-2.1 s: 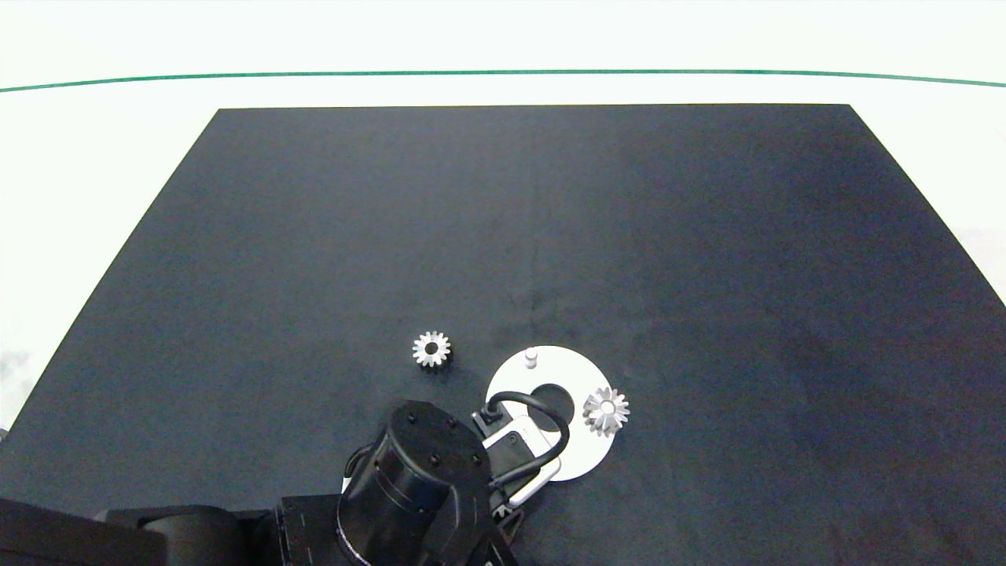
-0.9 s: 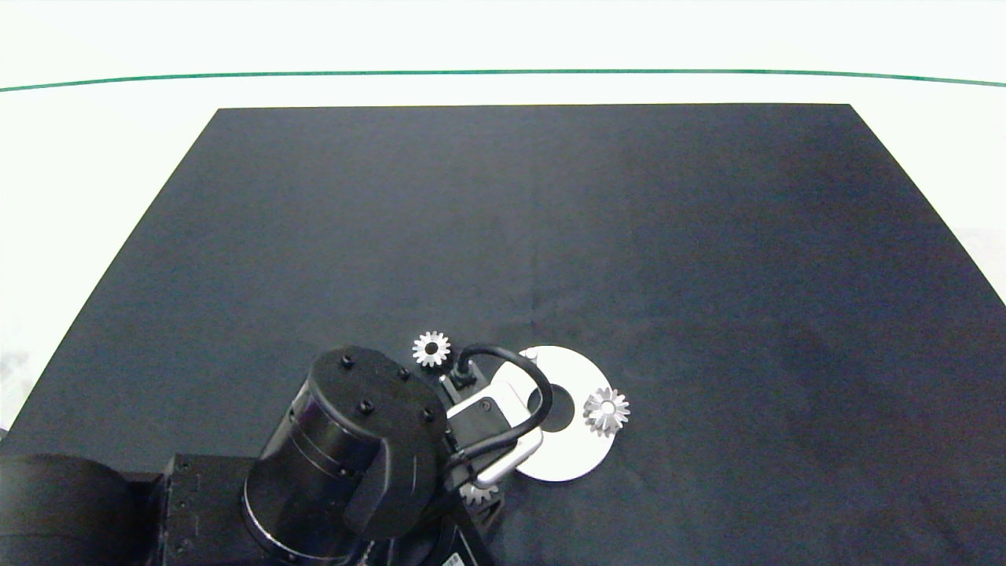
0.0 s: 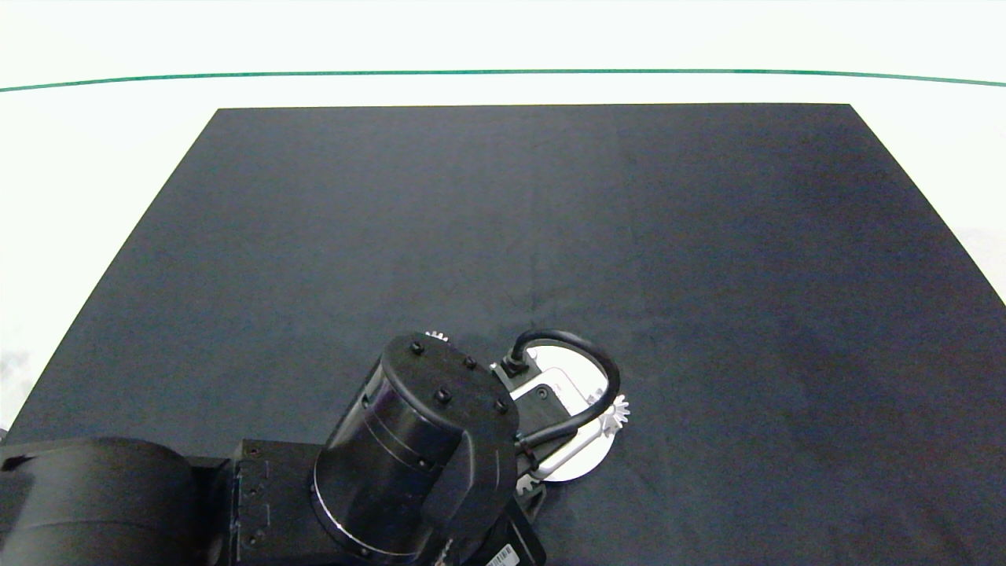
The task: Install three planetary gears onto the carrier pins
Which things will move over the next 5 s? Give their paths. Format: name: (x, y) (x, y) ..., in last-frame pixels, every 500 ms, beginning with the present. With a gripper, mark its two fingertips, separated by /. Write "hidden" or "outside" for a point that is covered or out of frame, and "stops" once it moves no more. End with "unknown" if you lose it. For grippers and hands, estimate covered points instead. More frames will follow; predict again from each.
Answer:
small silver gear: (517, 476) hidden hidden hidden hidden hidden hidden hidden hidden hidden (527, 456)
robot's left gripper: (524, 470)/(524, 470) (531, 467)/(531, 467) (542, 462)/(542, 462) (539, 462)/(539, 462) (538, 450)/(538, 450) (535, 451)/(535, 451) (532, 452)/(532, 452) stops

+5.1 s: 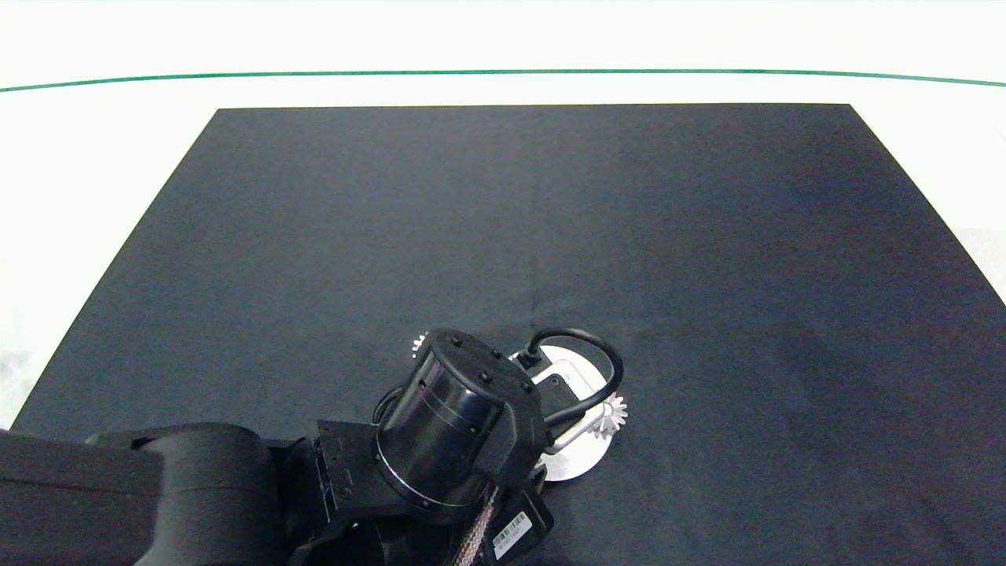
robot's left gripper: (525, 450)/(525, 450) (524, 450)/(524, 450) (522, 450)/(522, 450) (524, 446)/(524, 446) (524, 450)/(524, 450) (526, 451)/(526, 451) (530, 456)/(530, 456) (533, 453)/(533, 453) (533, 455)/(533, 455) (504, 409)/(565, 507) (502, 407)/(564, 505)

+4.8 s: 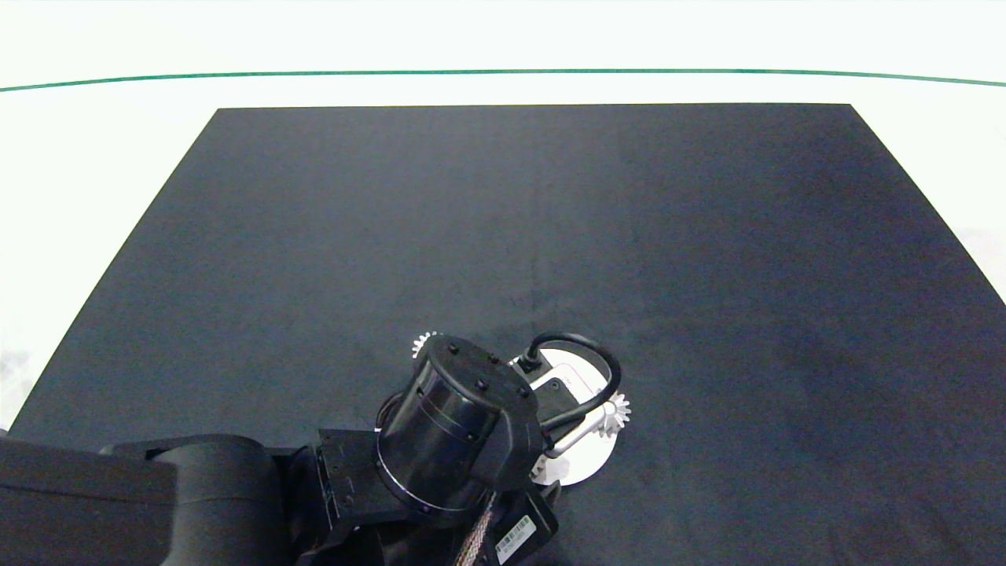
robot's left gripper: (504, 408)/(566, 506) (488, 393)/(553, 493) (463, 328)/(532, 408) (436, 315)/(499, 379) (408, 312)/(470, 371) (411, 324)/(472, 383) (417, 327)/(478, 386) (420, 327)/(479, 386) (414, 329)/(473, 386) (414, 334)/(468, 387) (416, 337)/(461, 381)

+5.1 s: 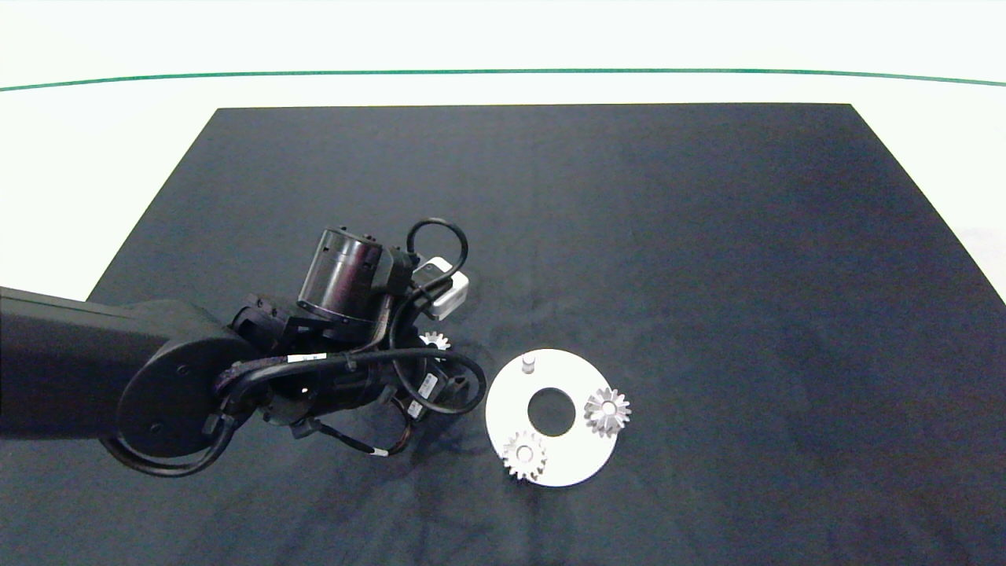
small silver gear: (431, 349) (431, 349) (432, 350) (435, 352) (435, 352) (435, 352) (448, 352) (484, 353) (519, 369) (531, 364) (539, 360)
robot's left gripper: (416, 337)/(461, 380) (423, 335)/(458, 369) (428, 343)/(454, 369) (430, 352)/(447, 369) (434, 357)/(443, 365) (438, 360)/(439, 361) (455, 355)/(455, 355) (487, 353)/(487, 353) (528, 376)/(528, 376) (543, 368)/(543, 368) (543, 362)/(543, 362)

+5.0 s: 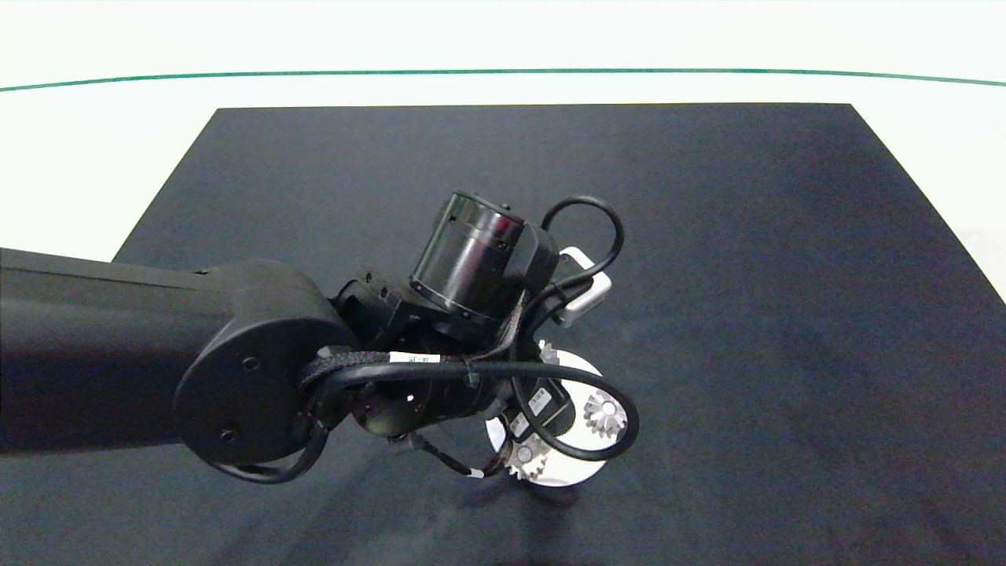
robot's left gripper: (543, 362)/(543, 362) (548, 361)/(548, 361) (545, 360)/(545, 360) (536, 355)/(536, 355) (535, 357)/(535, 357) (537, 360)/(537, 360) (539, 361)/(539, 361) (537, 359)/(537, 359) (532, 355)/(532, 355) (529, 348)/(529, 348) (521, 346)/(521, 346)

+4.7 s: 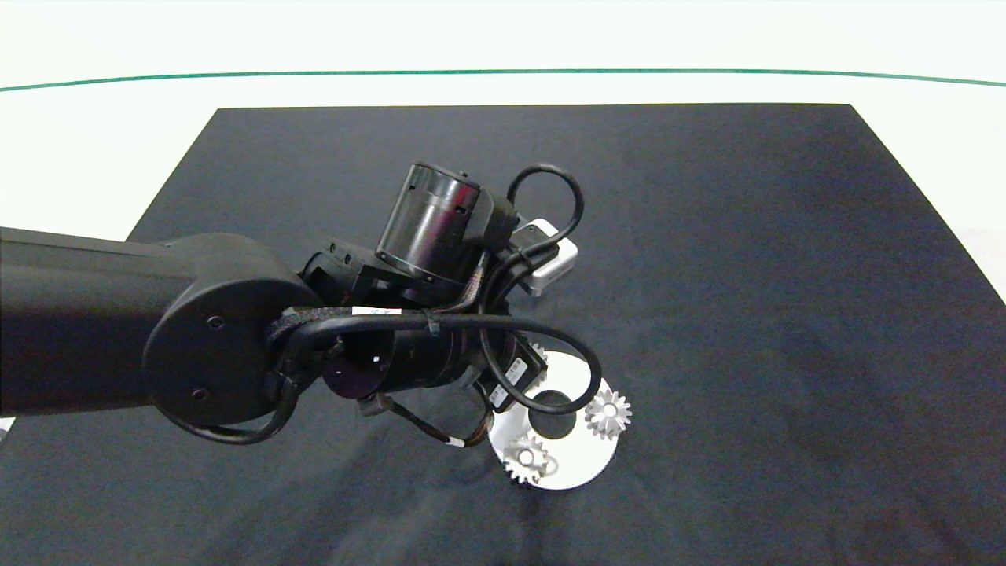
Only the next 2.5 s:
robot's left gripper: (525, 341)/(525, 341) (520, 349)/(520, 349) (516, 353)/(516, 353) (447, 293)/(517, 356) (378, 301)/(453, 357) (210, 277)/(315, 321)

